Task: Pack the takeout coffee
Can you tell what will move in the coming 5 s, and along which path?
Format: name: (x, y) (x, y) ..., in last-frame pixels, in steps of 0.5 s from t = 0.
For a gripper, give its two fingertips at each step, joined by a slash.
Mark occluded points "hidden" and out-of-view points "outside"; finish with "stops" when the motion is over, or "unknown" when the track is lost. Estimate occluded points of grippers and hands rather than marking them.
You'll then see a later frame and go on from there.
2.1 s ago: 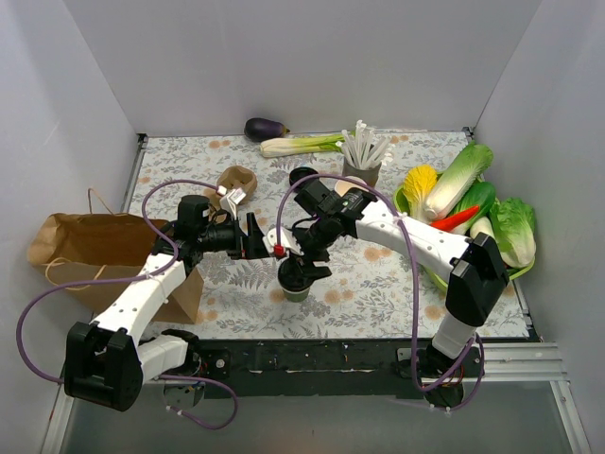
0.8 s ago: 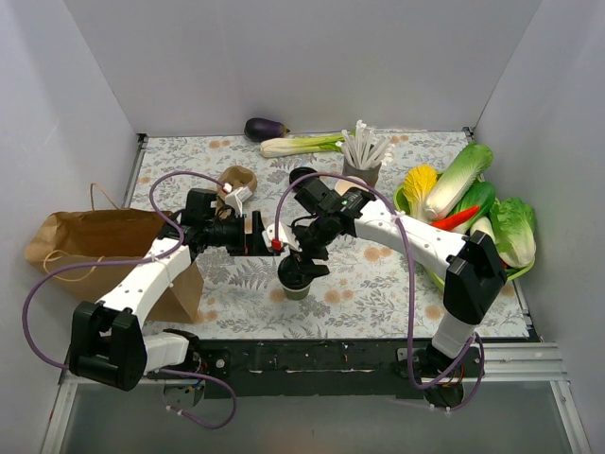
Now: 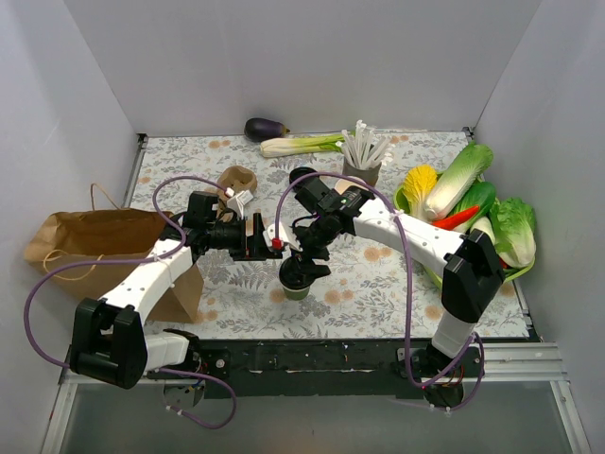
robot's left gripper: (266, 258)/(282, 255) (267, 263)/(282, 258) (267, 268)/(283, 262) (268, 267)/(283, 261) (269, 266)/(283, 260) (269, 266)/(284, 260) (270, 268)/(284, 262) (271, 270)/(284, 263) (272, 274)/(284, 268) stops

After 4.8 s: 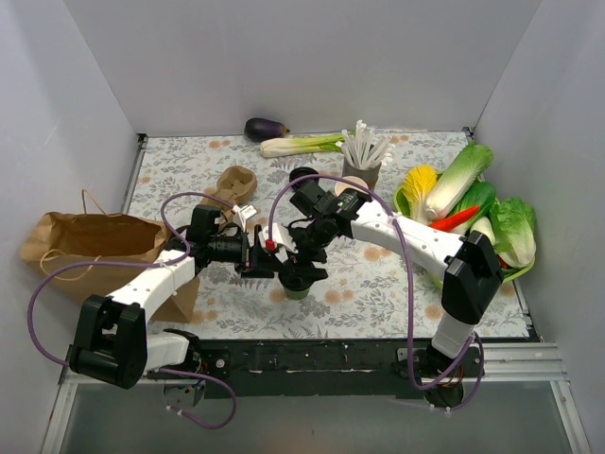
robot's right gripper: (302, 283)/(294, 257) (302, 283)/(294, 257) (301, 283)/(293, 258) (299, 280)/(291, 254) (301, 281)/(292, 255) (300, 282)/(292, 255) (300, 283)/(290, 256) (301, 285)/(291, 256) (302, 258)/(300, 231) (298, 262)/(297, 242) (297, 265)/(297, 250)

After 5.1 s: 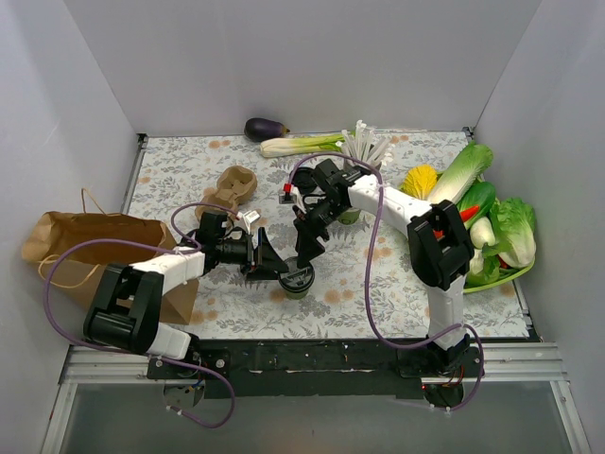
robot's left gripper: (278, 277)/(288, 268) (282, 271)/(290, 263) (283, 270)/(291, 261) (285, 270)/(292, 261) (285, 274)/(291, 265) (285, 273)/(292, 263) (281, 280)/(289, 271) (280, 289)/(287, 276) (282, 291)/(286, 277) (283, 292)/(285, 278) (284, 265)/(289, 257)
robot's right gripper: (298, 263)/(297, 250) (297, 260)/(296, 252) (298, 263)/(298, 256) (300, 261)/(302, 259) (301, 263)/(302, 264) (301, 263)/(303, 263) (305, 266)/(307, 264) (305, 268)/(306, 268) (304, 268)/(305, 269) (305, 269)/(305, 269) (309, 265)/(310, 255)

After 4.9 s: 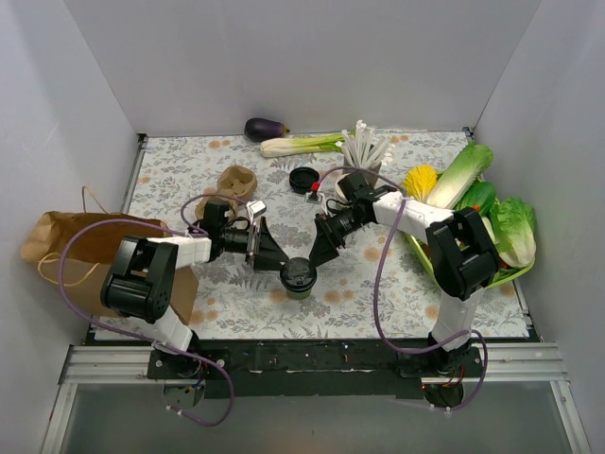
green coffee cup with black lid: (298, 279) (298, 279) (298, 279) (299, 281) (300, 281) (299, 279) (299, 279) (298, 279) (298, 279) (299, 258) (301, 234)
robot's left gripper: (284, 269)/(289, 259) (280, 236)/(291, 234) (266, 224)/(281, 230) (250, 212)/(268, 215) (247, 210)/(265, 212) stops
robot's right gripper: (307, 266)/(310, 259) (307, 276)/(304, 252) (298, 285)/(289, 255) (300, 289)/(290, 259) (300, 291)/(290, 261) (302, 292)/(292, 262) (302, 289)/(292, 258) (301, 288)/(292, 258) (299, 286)/(291, 255) (301, 288)/(293, 258) (302, 278)/(295, 252)

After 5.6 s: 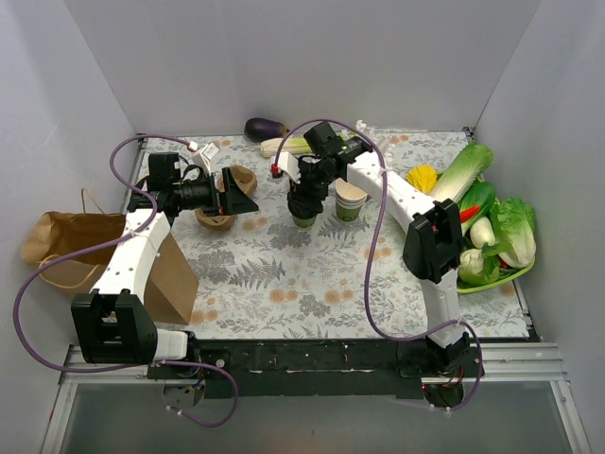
green coffee cup with black lid: (303, 207) (313, 201) stops
cardboard cup carrier: (226, 197) (226, 197) (226, 197) (226, 197) (226, 197) (226, 196) (226, 191) (236, 184) (251, 242) (243, 307) (242, 316)
robot's left gripper: (240, 208)/(258, 206) (223, 179)/(247, 180) (220, 173)/(240, 177) (223, 186)/(235, 191) (223, 188)/(234, 193) (225, 190)/(234, 194) (225, 184)/(233, 188) (235, 168)/(244, 172) (255, 271)/(259, 279) (249, 302)/(249, 313) (256, 248)/(260, 280)
robot's right gripper: (303, 213)/(305, 190) (311, 206)/(317, 181) (309, 193)/(318, 165) (314, 198)/(323, 170) (316, 201)/(324, 174) (316, 201)/(324, 173) (316, 201)/(324, 173) (319, 203)/(327, 176) (335, 204)/(345, 174) (341, 216)/(351, 187) (325, 193)/(339, 165)

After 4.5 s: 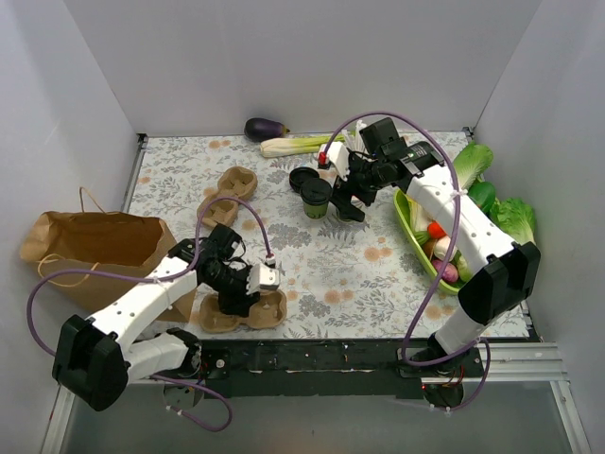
brown paper bag: (114, 265) (114, 265) (114, 265) (114, 265) (118, 266) (147, 259) (211, 225) (256, 225) (287, 234) (319, 244) (340, 251)
cardboard cup carrier: (243, 311) (242, 317) (242, 317) (242, 317) (244, 316) (254, 314) (261, 314) (263, 319) (264, 322) (264, 325) (265, 327)
robot's left gripper: (248, 304)/(248, 315) (254, 241)/(260, 274) (91, 123)/(155, 135) (52, 135)/(121, 136) (64, 145)/(131, 149) (95, 159)/(155, 165) (143, 159)/(193, 177) (189, 174)/(223, 208) (229, 222)/(238, 260) (256, 282)/(251, 310) (260, 309)/(253, 331)
robot's right gripper: (341, 216)/(351, 187) (322, 190)/(336, 162) (197, 217)/(207, 184) (145, 215)/(160, 179) (154, 217)/(159, 206) (183, 193)/(183, 193) (226, 162)/(226, 162) (300, 174)/(300, 174) (363, 203)/(363, 203) (393, 206)/(393, 206) (397, 198)/(397, 198)

